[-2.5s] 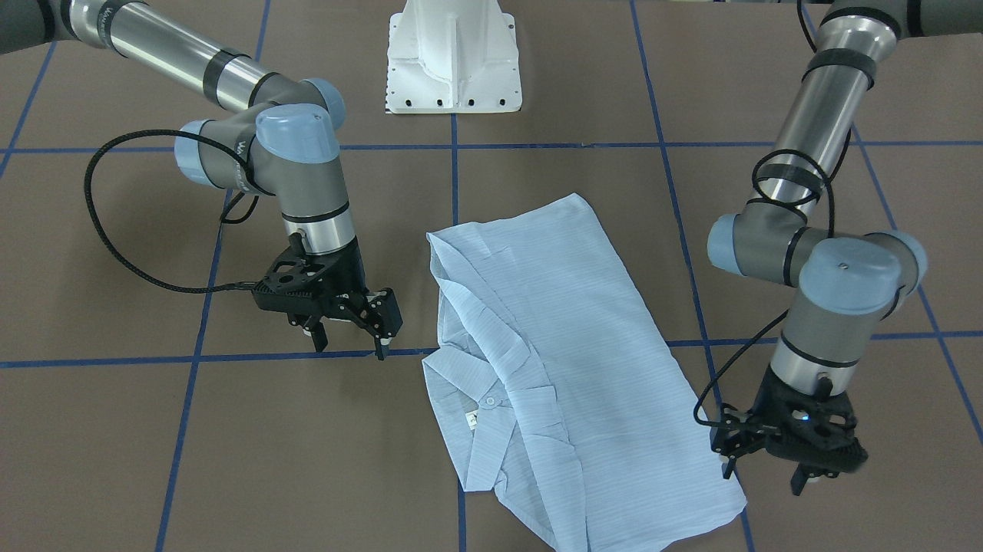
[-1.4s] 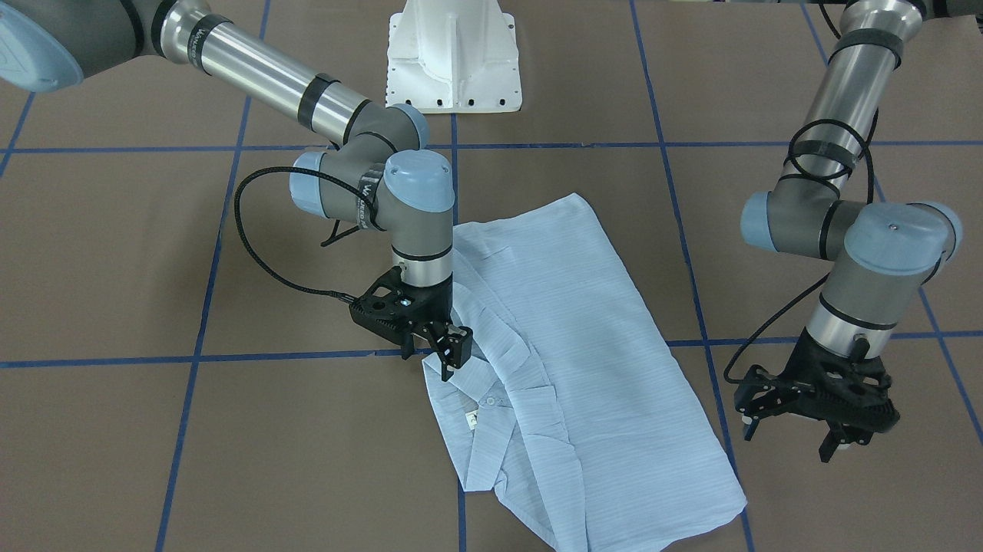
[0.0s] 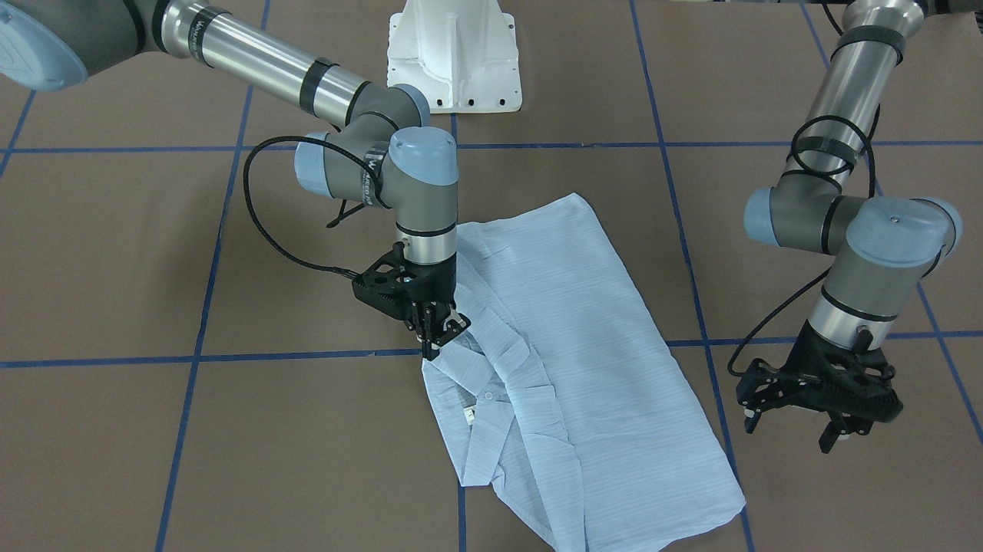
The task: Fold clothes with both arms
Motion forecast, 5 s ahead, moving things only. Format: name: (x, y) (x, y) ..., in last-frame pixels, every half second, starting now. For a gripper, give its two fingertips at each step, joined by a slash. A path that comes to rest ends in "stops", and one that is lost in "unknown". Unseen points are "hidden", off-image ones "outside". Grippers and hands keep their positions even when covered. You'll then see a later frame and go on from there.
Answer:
light blue shirt: (565, 382) (503, 364) (491, 361) (486, 361) stops
robot's left gripper: (819, 449)/(750, 430) (816, 444)/(748, 427) (817, 433)/(749, 416) (814, 432)/(746, 414) (809, 430)/(742, 412) (804, 426)/(738, 410) (803, 425)/(738, 409) (805, 423)/(740, 407) (792, 418)/(729, 402) (788, 417)/(725, 401) (782, 413)/(720, 397)
robot's right gripper: (432, 357)/(431, 356) (373, 295)/(372, 295) (358, 288)/(351, 286) (418, 288)/(365, 279) (468, 309)/(412, 299) (472, 301)/(420, 296) (461, 300)/(412, 297) (454, 302)/(405, 301) (442, 307)/(393, 307) (414, 313)/(363, 312) (335, 319)/(279, 320)

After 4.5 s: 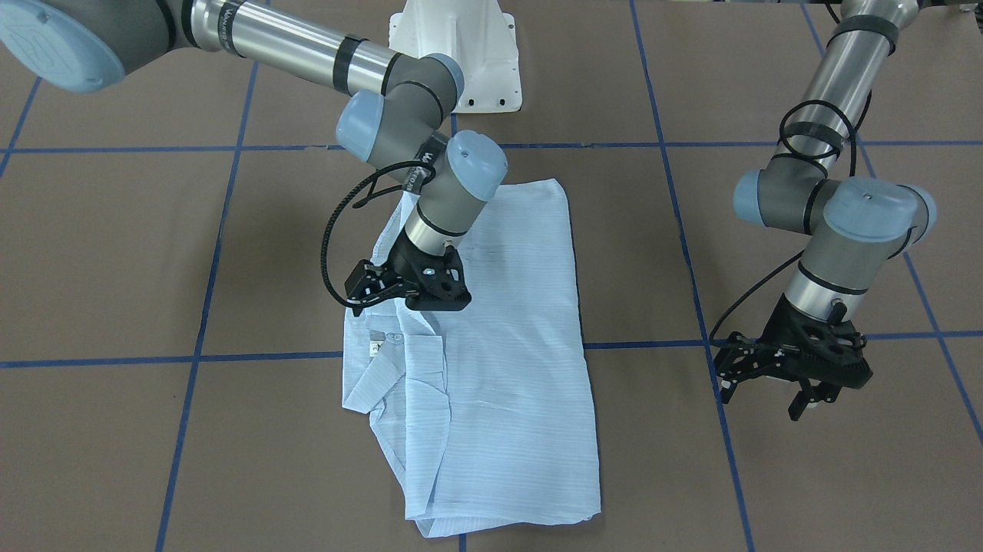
robot's left gripper: (788, 417)/(725, 401) (781, 412)/(719, 396) (760, 401)/(700, 383) (669, 291)/(616, 274) (588, 198)/(539, 191) (573, 191)/(530, 187) (571, 199)/(539, 197) (566, 204)/(541, 203) (552, 204)/(551, 204) stops
robot's right gripper: (410, 313)/(359, 313) (331, 320)/(275, 321) (315, 307)/(250, 308) (341, 265)/(277, 269) (349, 256)/(290, 256) (350, 259)/(291, 258) (351, 259)/(292, 258) (352, 258)/(293, 258) (356, 256)/(297, 255) (391, 233)/(341, 221) (429, 206)/(393, 186)

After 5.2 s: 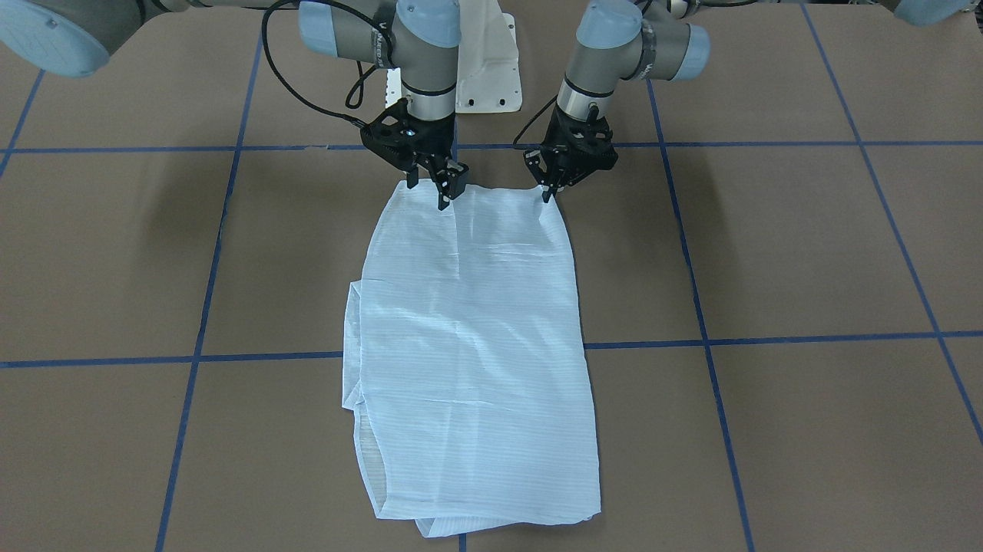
light blue shirt: (475, 357) (475, 357) (475, 357) (474, 358) (473, 359) (472, 361) (467, 341) (454, 282) (452, 232) (456, 257) (460, 288)
robot's left gripper: (547, 202)/(546, 202) (545, 201)/(545, 201) (545, 202)/(545, 202) (546, 202)/(545, 202) (546, 202)/(545, 202) (544, 201)/(544, 201) (524, 182)/(524, 182) (506, 107)/(505, 107) (508, 59)/(507, 59) (527, 155)/(526, 155) (543, 245)/(542, 245)
robot's right gripper: (443, 207)/(413, 186) (450, 201)/(425, 181) (449, 199)/(425, 181) (448, 202)/(425, 184) (445, 207)/(432, 197) (439, 208)/(438, 208) (430, 196)/(429, 196) (403, 115)/(402, 115) (397, 93)/(396, 93) (429, 179)/(428, 178) (442, 263)/(441, 263)

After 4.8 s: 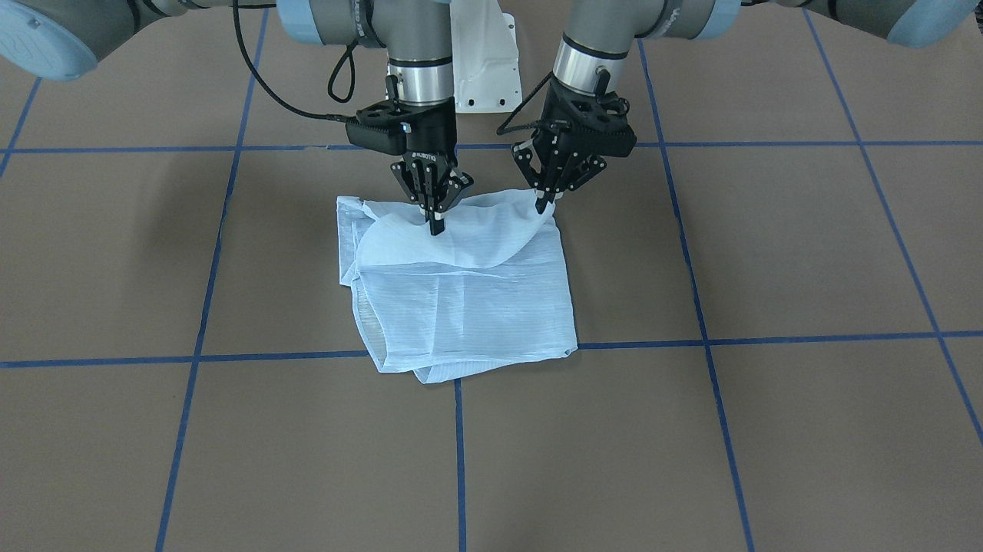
light blue shirt: (459, 285) (460, 292) (461, 299) (461, 301) (462, 303) stops
robot's left gripper: (542, 211)/(541, 211) (544, 290)/(543, 290) (558, 328)/(558, 328) (561, 335)/(561, 335) (561, 336)/(560, 336) (575, 333)/(543, 331) (587, 328)/(532, 324) (586, 346)/(532, 344) (615, 388)/(560, 392) (630, 403)/(570, 397) (646, 375)/(588, 365)
robot's right gripper: (437, 232)/(436, 232) (448, 302)/(447, 302) (451, 336)/(450, 336) (447, 344)/(446, 344) (438, 355)/(437, 354) (452, 357)/(422, 348) (447, 341)/(392, 330) (431, 330)/(375, 322) (431, 330)/(375, 322) (446, 337)/(389, 329) (449, 371)/(400, 370)

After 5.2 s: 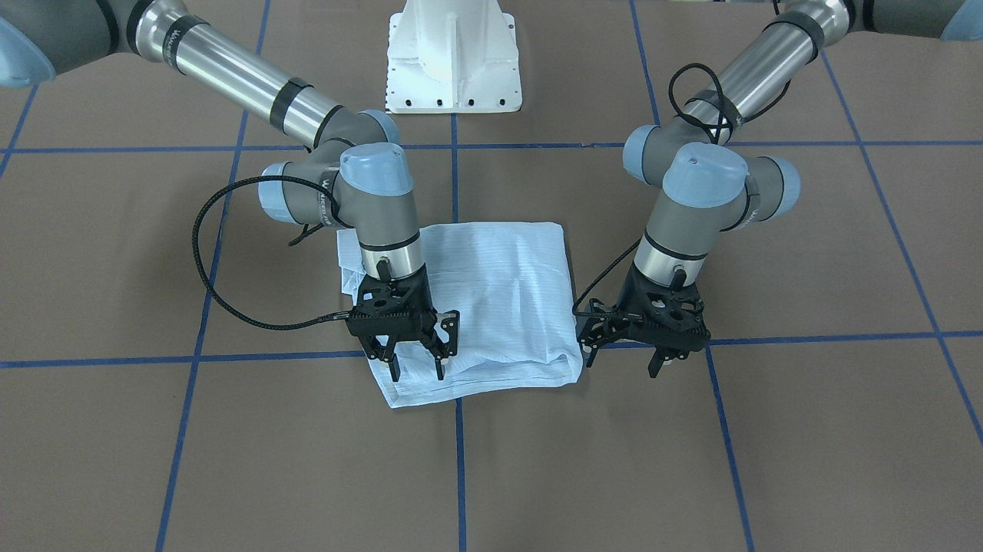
robot's left gripper: (648, 374)/(589, 364) (648, 374)/(590, 364) (650, 373)/(591, 363) (649, 373)/(591, 363) (648, 372)/(590, 362) (634, 361)/(575, 350) (602, 292)/(544, 279) (652, 205)/(588, 187) (839, 207)/(762, 185) outside/(940, 196) outside/(968, 185)
robot's right gripper: (441, 377)/(400, 379) (436, 376)/(402, 379) (430, 377)/(423, 378) (414, 386)/(414, 386) (394, 396)/(389, 397) (421, 394)/(376, 397) (361, 396)/(295, 394) (144, 344)/(59, 351) outside outside outside

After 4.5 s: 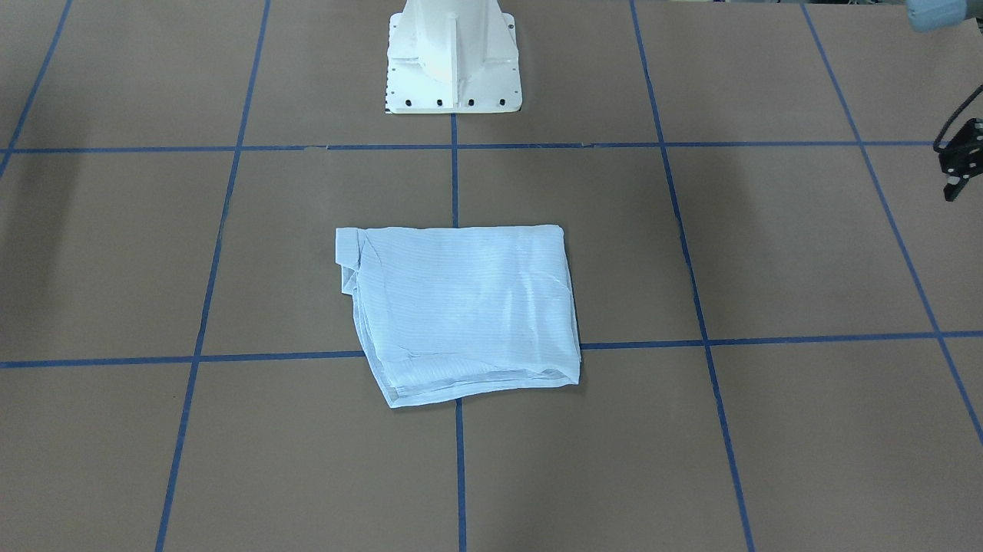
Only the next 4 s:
robot's left gripper: outside/(945, 196) outside/(968, 184) outside/(978, 171) outside outside stops

